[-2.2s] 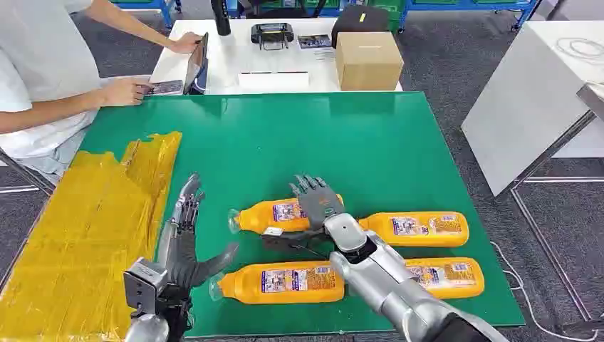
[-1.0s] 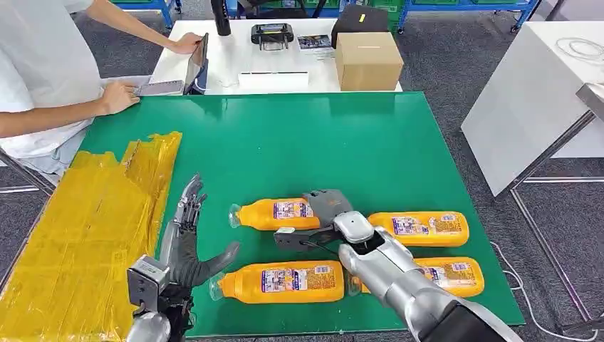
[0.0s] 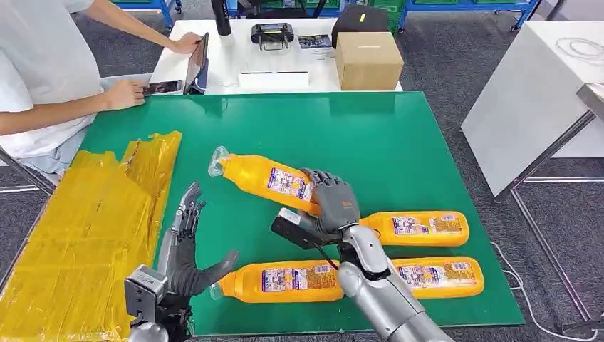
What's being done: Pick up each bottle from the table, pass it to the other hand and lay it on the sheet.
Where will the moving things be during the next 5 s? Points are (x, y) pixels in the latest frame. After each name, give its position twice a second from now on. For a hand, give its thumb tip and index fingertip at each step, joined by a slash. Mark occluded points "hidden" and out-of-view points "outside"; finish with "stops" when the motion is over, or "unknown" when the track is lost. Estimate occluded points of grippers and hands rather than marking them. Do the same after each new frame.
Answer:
orange detergent bottle: (277, 184) (323, 153) (304, 173) (268, 201) (229, 227) (226, 227) (211, 223) (178, 220) (139, 217) (142, 211) (143, 212)
left robot hand: (236, 252)/(197, 182) (234, 251)/(193, 185) (241, 251)/(208, 189) (245, 247)/(218, 186) (247, 241)/(222, 181) (243, 240)/(223, 188) (236, 236)/(213, 188) (206, 230)/(190, 189) (162, 225)/(164, 195) (165, 220)/(165, 183) (174, 218)/(154, 173)
right robot hand: (299, 214)/(303, 169) (316, 197)/(347, 161) (299, 215)/(326, 177) (274, 241)/(293, 197) (250, 265)/(259, 217) (246, 266)/(254, 218) (244, 266)/(261, 199) (261, 254)/(295, 172) (288, 234)/(341, 149) (286, 234)/(340, 146) (273, 255)/(303, 173)

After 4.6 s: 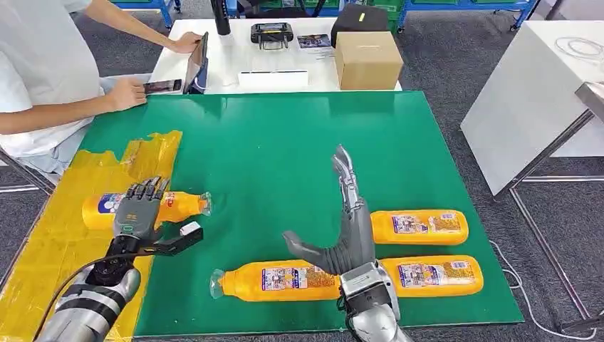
orange detergent bottle: (142, 209) (144, 213) (143, 214) (131, 177) (126, 80) (188, 79) stops
orange detergent bottle: (282, 282) (282, 282) (282, 282) (281, 280) (281, 277) (282, 267) (279, 260) (276, 252) (274, 245) (276, 206) (258, 210)
left robot hand: (166, 219)/(165, 180) (178, 218)/(150, 170) (185, 216)/(135, 161) (184, 212)/(126, 156) (187, 211)/(129, 157) (191, 215)/(134, 160) (197, 219)/(142, 165) (207, 219)/(157, 163) (212, 223)/(163, 167) (218, 230)/(174, 173) (228, 237)/(198, 174)
right robot hand: (285, 233)/(340, 145) (268, 262)/(289, 183) (261, 289)/(251, 219) (281, 304)/(253, 246) (301, 301)/(269, 252) (317, 287)/(292, 240) (313, 274)/(293, 225) (307, 265)/(289, 223) (306, 265)/(291, 223) (300, 238)/(305, 190) (278, 247)/(286, 198)
human hand on the left: (140, 81)/(146, 88) (133, 91)/(144, 99) (123, 124)/(132, 139) (107, 170)/(110, 199) (122, 103)/(142, 119) (171, 89)/(191, 101) (150, 77)/(163, 86) stops

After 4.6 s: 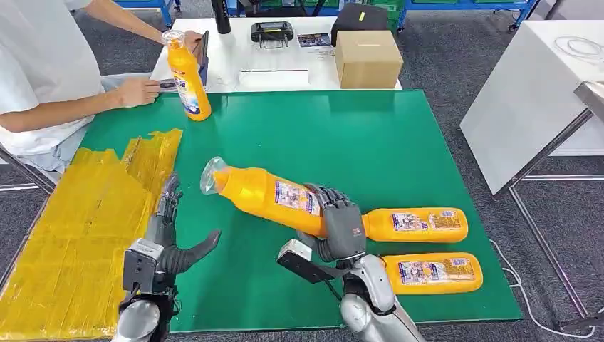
orange detergent bottle: (277, 200) (255, 212) (234, 223) (225, 227) (224, 226) (212, 213) (176, 201) (150, 205) (152, 210) (157, 212) (176, 201)
left robot hand: (219, 231)/(176, 174) (230, 238)/(201, 174) (240, 245)/(227, 174) (244, 247)/(237, 181) (244, 245)/(236, 193) (224, 234)/(214, 189) (188, 218)/(182, 177) (173, 215)/(175, 178) (179, 219)/(177, 177) (185, 221)/(180, 174) (194, 216)/(183, 166)
right robot hand: (299, 233)/(307, 185) (274, 249)/(283, 200) (250, 264)/(259, 214) (239, 270)/(248, 220) (238, 271)/(246, 220) (250, 262)/(270, 197) (278, 243)/(318, 164) (292, 231)/(341, 150) (289, 228)/(336, 147) stops

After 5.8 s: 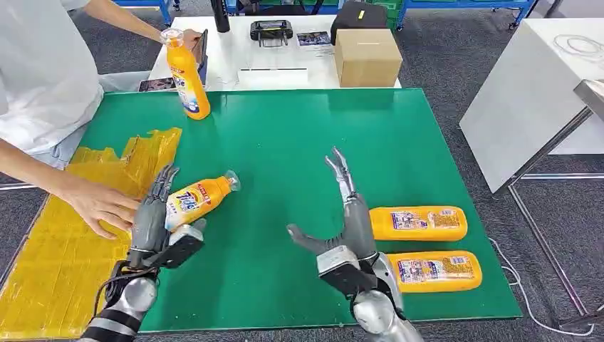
orange detergent bottle: (184, 206) (162, 234) (69, 201) (122, 109) (148, 87) (153, 86) stops
orange detergent bottle: (410, 225) (410, 225) (410, 225) (410, 225) (403, 219) (387, 200) (360, 165) (331, 173) (266, 194) (251, 204) (236, 215)
left robot hand: (203, 222)/(172, 164) (208, 236)/(173, 171) (209, 236)/(173, 170) (211, 234)/(175, 169) (215, 234)/(181, 169) (221, 238)/(189, 172) (227, 244)/(195, 178) (236, 241)/(207, 173) (249, 234)/(225, 163) (252, 238)/(229, 165) (254, 242)/(233, 166)
right robot hand: (289, 227)/(334, 148) (364, 245)/(360, 184) (414, 242)/(408, 190) (423, 241)/(419, 194) (417, 237)/(413, 196) (394, 225)/(400, 188) (350, 201)/(382, 166) (318, 211)/(352, 178) (266, 235)/(288, 195) (261, 244)/(273, 198) (256, 253)/(259, 202)
human hand on the left: (138, 201)/(135, 221) (133, 216)/(118, 243) (75, 186)/(85, 231) (124, 122)/(143, 142) (137, 102)/(148, 111) (136, 92)/(142, 99) (138, 80)/(146, 89) stops

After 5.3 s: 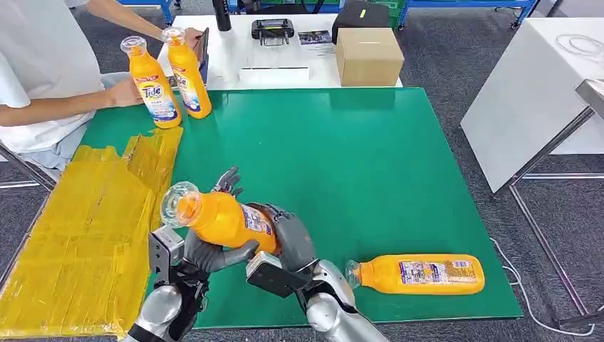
orange detergent bottle: (226, 221) (224, 222) (206, 233) (205, 215) (174, 207) (162, 206) (162, 204) (162, 205) (162, 203) (123, 169) (83, 134)
left robot hand: (256, 244)/(235, 167) (254, 243)/(245, 184) (240, 253)/(225, 201) (202, 240)/(201, 186) (182, 223)/(188, 184) (179, 220)/(185, 182) (179, 219)/(183, 179) (181, 220)/(184, 179) (205, 233)/(191, 173) (210, 241)/(190, 174) (215, 248)/(189, 176)
right robot hand: (253, 259)/(250, 204) (251, 260)/(244, 203) (237, 272)/(227, 211) (275, 246)/(310, 172) (314, 225)/(371, 148) (321, 221)/(381, 142) (322, 220)/(382, 141) (321, 220)/(381, 141) (315, 229)/(367, 148) (354, 268)/(372, 199) (393, 308)/(377, 250)
human hand on the left: (138, 81)/(146, 89) (137, 80)/(145, 88) (137, 81)/(145, 89) (135, 80)/(143, 89) (135, 80)/(143, 89) (134, 81)/(143, 89) (100, 90)/(109, 96) (126, 172)/(121, 189) (126, 174)/(123, 188) (109, 163)/(115, 181) (91, 151)/(108, 174)

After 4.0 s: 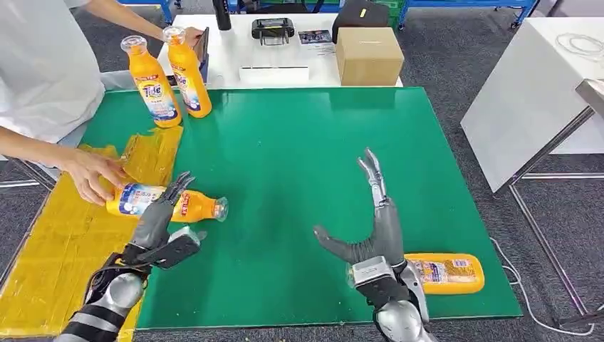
orange detergent bottle: (162, 203) (123, 169) (83, 134) (123, 84) (127, 81) stops
orange detergent bottle: (419, 274) (419, 274) (419, 274) (419, 271) (419, 267) (417, 265) (401, 241) (366, 203) (304, 208) (244, 230) (243, 230)
left robot hand: (205, 233)/(191, 173) (210, 241)/(190, 174) (215, 248)/(189, 176) (218, 251)/(191, 180) (220, 254)/(194, 184) (222, 255)/(196, 185) (230, 260)/(208, 190) (248, 269)/(234, 194) (262, 267)/(253, 188) (264, 260)/(259, 185) (264, 257)/(262, 198)
right robot hand: (315, 229)/(367, 148) (354, 268)/(372, 199) (393, 308)/(377, 250) (428, 298)/(415, 240) (436, 292)/(428, 237) (435, 289)/(430, 240) (412, 268)/(418, 222) (363, 235)/(389, 191) (302, 246)/(328, 204) (252, 277)/(268, 228) (247, 278)/(267, 233)
human hand on the left: (126, 174)/(123, 188) (109, 163)/(115, 181) (91, 151)/(108, 174) (121, 106)/(138, 119) (119, 95)/(129, 105) (118, 88)/(128, 95) stops

